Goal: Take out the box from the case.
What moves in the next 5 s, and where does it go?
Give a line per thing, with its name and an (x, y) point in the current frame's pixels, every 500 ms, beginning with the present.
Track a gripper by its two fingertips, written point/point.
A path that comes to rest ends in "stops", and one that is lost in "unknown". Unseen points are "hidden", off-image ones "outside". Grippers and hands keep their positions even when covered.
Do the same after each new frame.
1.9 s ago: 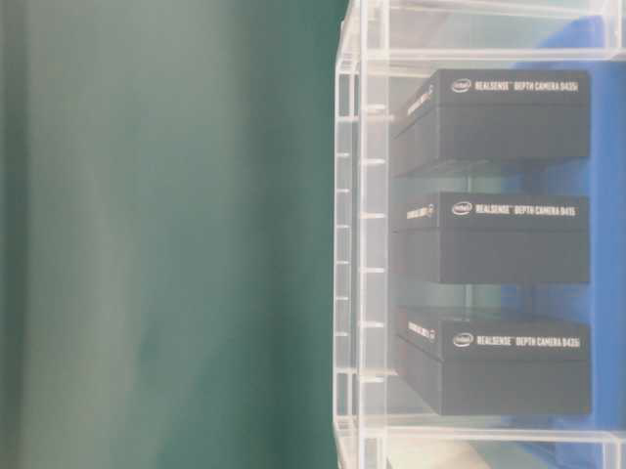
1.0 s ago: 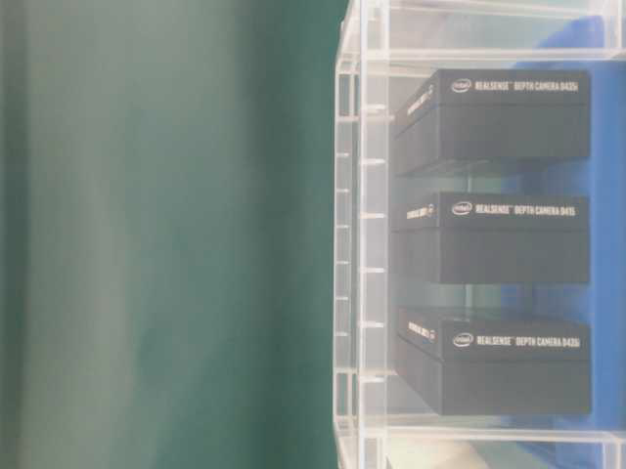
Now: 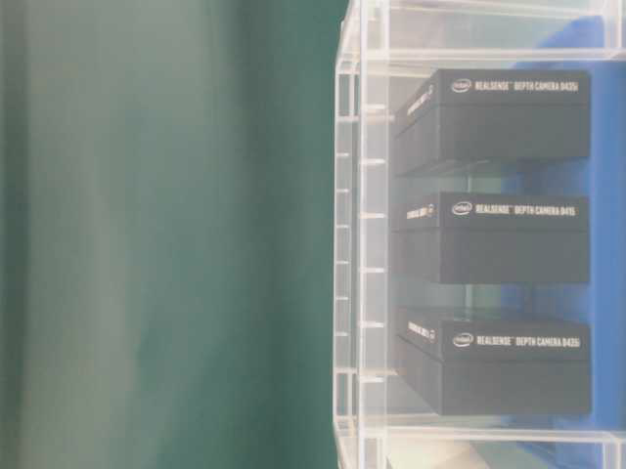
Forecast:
robot's right gripper: outside outside outside outside outside outside outside outside outside (293, 30)/outside (292, 174)/(306, 68)

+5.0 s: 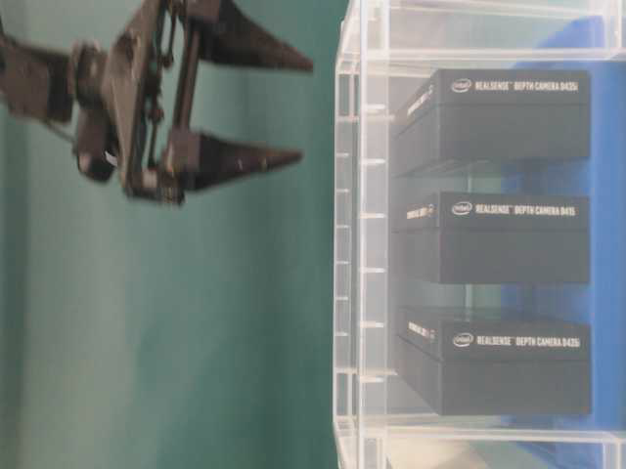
robot's right gripper: (291, 171)/(306, 65) (311, 285)/(328, 177) (315, 294)/(332, 185) (319, 294)/(336, 186) (325, 298)/(341, 190) (326, 298)/(342, 190) (348, 299)/(361, 191) (382, 296)/(393, 188) (419, 296)/(427, 189) (441, 295)/(450, 188) (443, 271)/(449, 191)

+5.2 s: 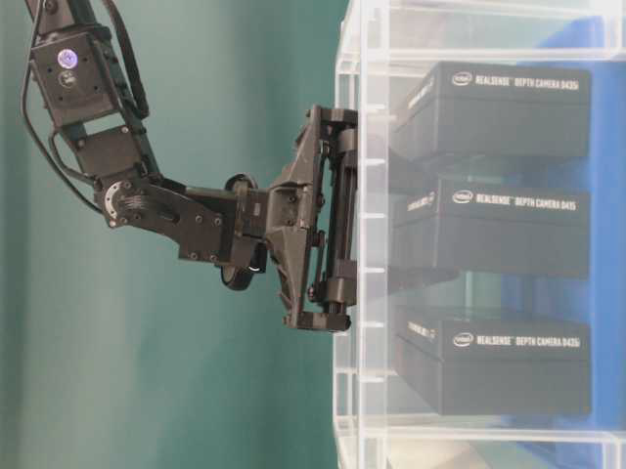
black RealSense D415 box: (492, 229) (474, 235) (397, 224) (328, 216) (278, 215) (253, 215) stops
robot's right gripper: (443, 271)/(448, 191) (417, 280)/(423, 200) (351, 269)/(357, 188) (280, 269)/(286, 189) (228, 265)/(236, 185) (203, 263)/(211, 182) (204, 264)/(212, 182) (204, 264)/(212, 182) (203, 263)/(211, 182) (204, 264)/(212, 182) (198, 271)/(207, 185)

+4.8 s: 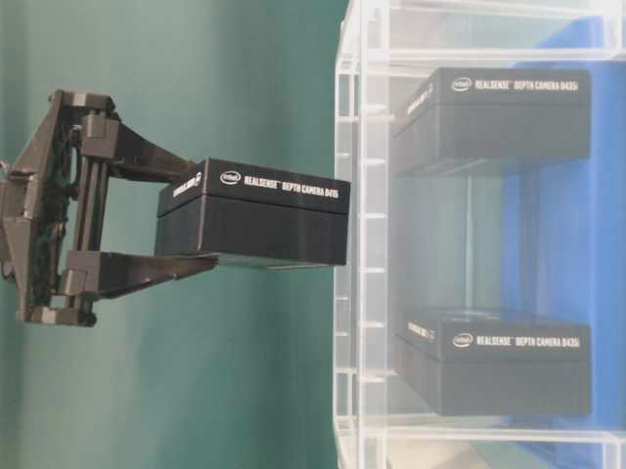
black RealSense D415 box: (254, 215) (250, 208) (244, 191) (235, 145) (350, 144) (525, 147) (615, 157) (624, 172) (624, 190) (624, 200) (624, 200)
robot's right gripper: (203, 265)/(212, 183) (192, 270)/(199, 174) (167, 273)/(175, 150) (133, 261)/(146, 102) (190, 258)/(199, 101) (412, 262)/(416, 107) (598, 254)/(608, 96) (602, 277)/(616, 121) (610, 306)/outside (603, 309)/(624, 91) (336, 317)/(370, 112)

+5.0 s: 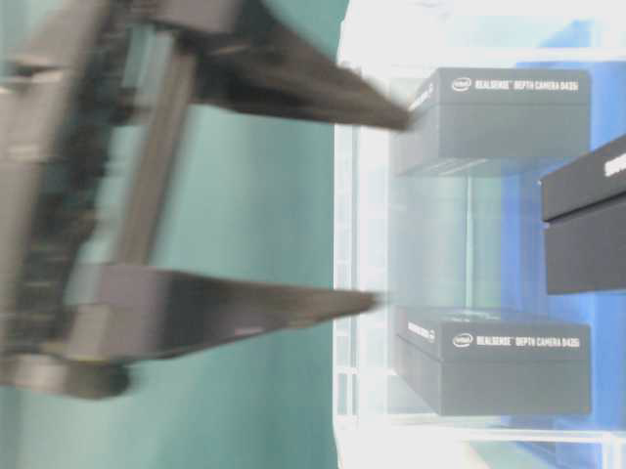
robot's left gripper: outside outside outside outside outside outside outside outside (247, 466)/(231, 367) (254, 398)/(239, 301) (256, 394)/(241, 294)
robot's right gripper: (342, 317)/(377, 111) (240, 336)/(283, 141) (252, 91)/outside outside outside outside outside outside outside stops

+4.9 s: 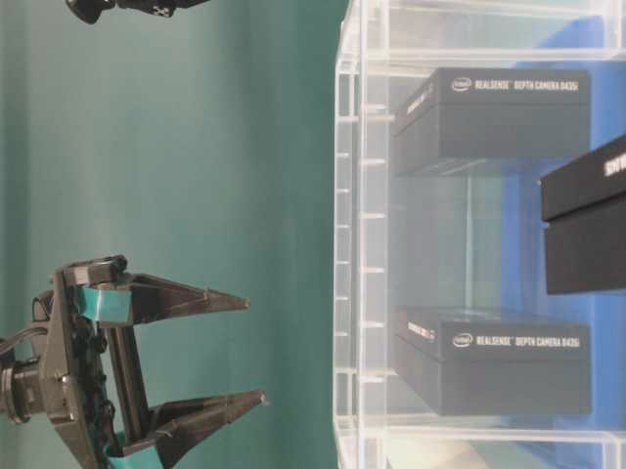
robot's left gripper: (256, 394)/(240, 294) (257, 403)/(245, 302) (256, 400)/(243, 300) (257, 400)/(244, 299) (269, 394)/(256, 293) (319, 399)/(307, 298) (373, 405)/(358, 303) (420, 404)/(410, 303) (440, 398)/(428, 297) (438, 382)/(430, 312) (438, 384)/(429, 314)

